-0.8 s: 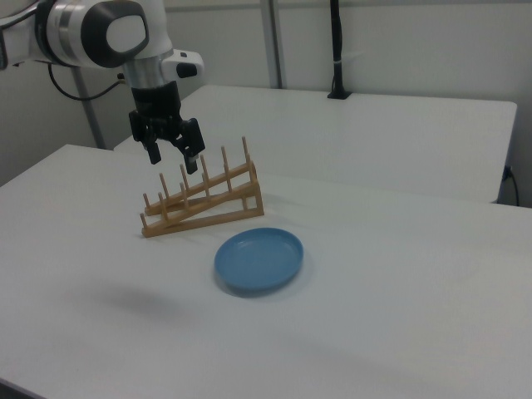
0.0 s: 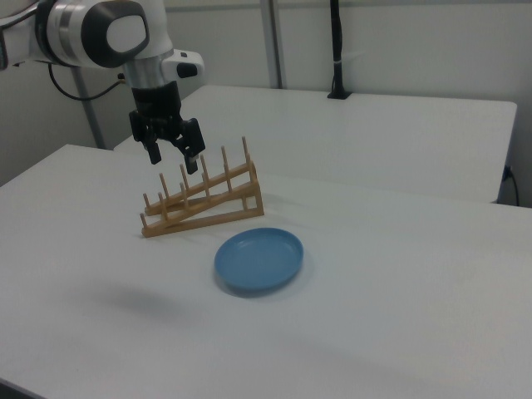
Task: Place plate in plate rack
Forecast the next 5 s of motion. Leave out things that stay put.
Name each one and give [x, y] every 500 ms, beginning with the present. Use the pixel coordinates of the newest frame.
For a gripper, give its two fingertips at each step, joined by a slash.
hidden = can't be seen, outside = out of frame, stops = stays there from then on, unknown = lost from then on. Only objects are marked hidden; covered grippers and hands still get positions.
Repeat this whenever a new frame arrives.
blue plate: [258, 259] [258, 259] [258, 259] [258, 259] [258, 259] [258, 259] [258, 259] [260, 259] [261, 258] [263, 257] [267, 244]
gripper: [193, 172]/[160, 163] [193, 172]/[160, 163] [204, 168]/[171, 156] [248, 189]/[218, 172] [279, 216]/[246, 202] [307, 247]/[274, 235] [309, 264]/[281, 254] [306, 272]/[288, 266] [309, 273]/[295, 269] [308, 271]/[299, 268] [307, 263]/[302, 262]

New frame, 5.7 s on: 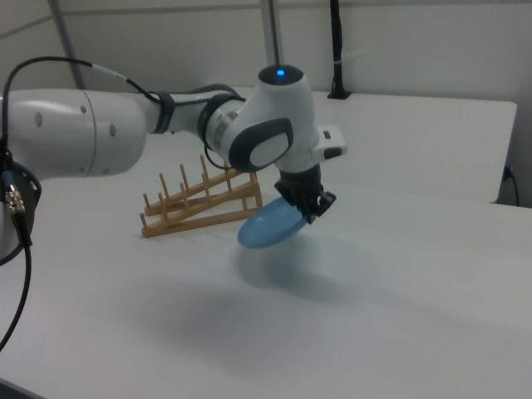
blue plate: [274, 221] [283, 150] [275, 127] [260, 125] [245, 123] [240, 131] [239, 139] [239, 144] stops
gripper: [313, 223]/[310, 221] [323, 142]/[320, 141] [293, 75]/[290, 76] [264, 74]/[261, 76] [258, 92]/[256, 94] [253, 100]/[251, 101] [250, 111]/[246, 114] [252, 105]/[228, 116] [215, 146]/[194, 137] [193, 169]/[166, 159] [201, 171]/[170, 161]

